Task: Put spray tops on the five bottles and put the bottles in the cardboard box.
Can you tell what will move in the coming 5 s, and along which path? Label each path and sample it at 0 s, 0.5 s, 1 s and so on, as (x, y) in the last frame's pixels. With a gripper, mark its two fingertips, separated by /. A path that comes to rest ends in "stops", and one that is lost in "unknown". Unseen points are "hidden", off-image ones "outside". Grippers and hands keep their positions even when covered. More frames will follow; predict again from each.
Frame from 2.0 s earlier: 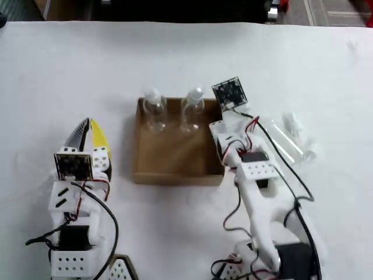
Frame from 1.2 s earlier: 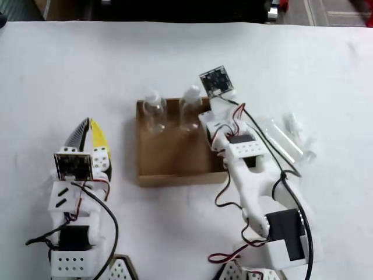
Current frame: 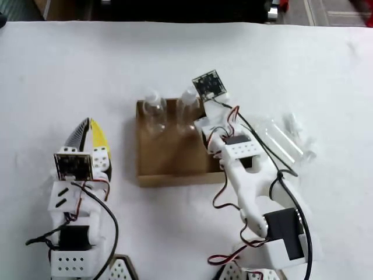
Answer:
clear bottle with spray top: (187, 111) (183, 110) (176, 110) stops
right gripper: (205, 120)/(212, 117) (201, 120)/(208, 117) (192, 121)/(199, 118) (188, 122)/(195, 118) (209, 119)/(216, 116) (245, 118)/(258, 115) (270, 122)/(289, 117) (259, 124)/(279, 116) (254, 127)/(275, 118) (253, 132)/(274, 122) (250, 135)/(271, 125)

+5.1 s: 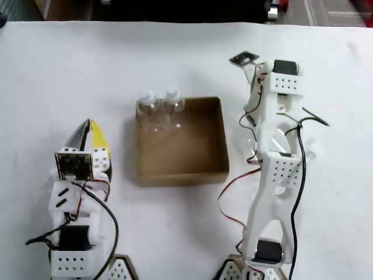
clear open bottle: (259, 150) (256, 148) (266, 136) (280, 127) hidden hidden (225, 103) (212, 105) (204, 105) stops
clear open bottle: (281, 142) (281, 142) hidden hidden hidden hidden (273, 147) stops
left gripper: (89, 119)/(93, 120) (89, 119)/(93, 120) (89, 119)/(93, 120) (89, 119)/(93, 120) (90, 120)/(93, 120) (90, 120)/(93, 120) (93, 120)/(96, 120) (97, 120)/(100, 121) stops
right gripper: (249, 136)/(270, 126) (249, 139)/(262, 131) (256, 114)/(270, 107) (256, 101)/(270, 93) (239, 106)/(253, 98) (223, 96)/(238, 90) (207, 81)/(222, 77) (197, 82)/(210, 78) (188, 82)/(201, 78) stops

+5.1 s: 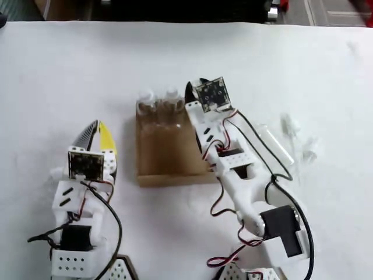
clear open bottle: (203, 108) hidden hidden hidden (208, 114) stops
left gripper: (97, 120)/(100, 121) (97, 120)/(100, 121) (97, 120)/(100, 121) (97, 120)/(100, 121) (97, 120)/(100, 121) (97, 120)/(100, 121) (96, 120)/(99, 121) (94, 120)/(98, 121) (94, 120)/(98, 121) (94, 120)/(98, 121) (77, 120)/(81, 121)
right gripper: (189, 82)/(200, 78) (193, 81)/(211, 74) (211, 78)/(232, 72) (233, 75)/(255, 70) (254, 71)/(279, 69) (270, 117)/(290, 118) (260, 121)/(268, 121) (252, 120)/(261, 119) (251, 121)/(261, 120) stops

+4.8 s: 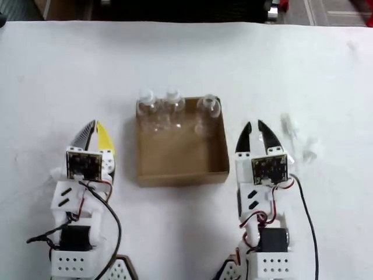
clear open bottle: hidden (75, 185) (75, 185) (79, 191) (89, 205) (99, 220) (103, 225) (103, 225) (103, 225) (116, 204) (125, 176)
left gripper: (94, 120)/(98, 121) (52, 120)/(56, 121) (33, 123)/(38, 124) (36, 133)/(40, 135) (48, 150)/(53, 152) (60, 167)/(65, 170) (69, 187)/(73, 191) (75, 210)/(77, 215) (92, 216)/(93, 226) (103, 205)/(102, 215) (97, 184)/(98, 190)

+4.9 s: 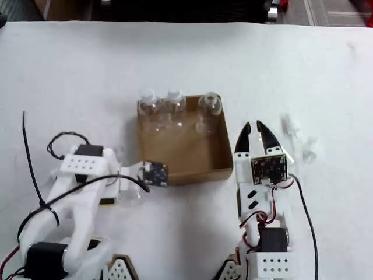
left gripper: (103, 187)/(104, 194) (71, 173)/(74, 177) (68, 161)/(72, 163) (72, 166)/(76, 166) (73, 167)/(77, 168) stops
right gripper: (248, 121)/(258, 120) (248, 121)/(258, 120) (239, 125)/(248, 123) (237, 130)/(246, 127) (232, 136)/(242, 132) (227, 141)/(237, 137) (221, 146)/(232, 142) (221, 152)/(230, 149) (221, 158)/(229, 155) (224, 161)/(231, 159) (230, 163)/(236, 160)

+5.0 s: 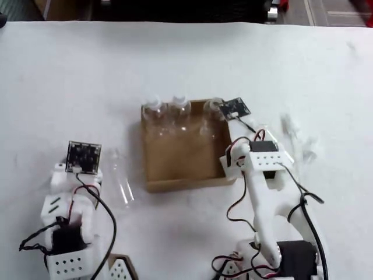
clear open bottle: (213, 118) (217, 124) stops
right gripper: (230, 163)/(236, 160) (231, 169)/(238, 166) (231, 170)/(238, 167) (239, 153)/(247, 150) (281, 142)/(292, 140) (329, 140)/(343, 143) (315, 141)/(328, 146) (311, 142)/(322, 147) (308, 143)/(315, 148) (284, 104)/(294, 107) (261, 65)/(273, 67)

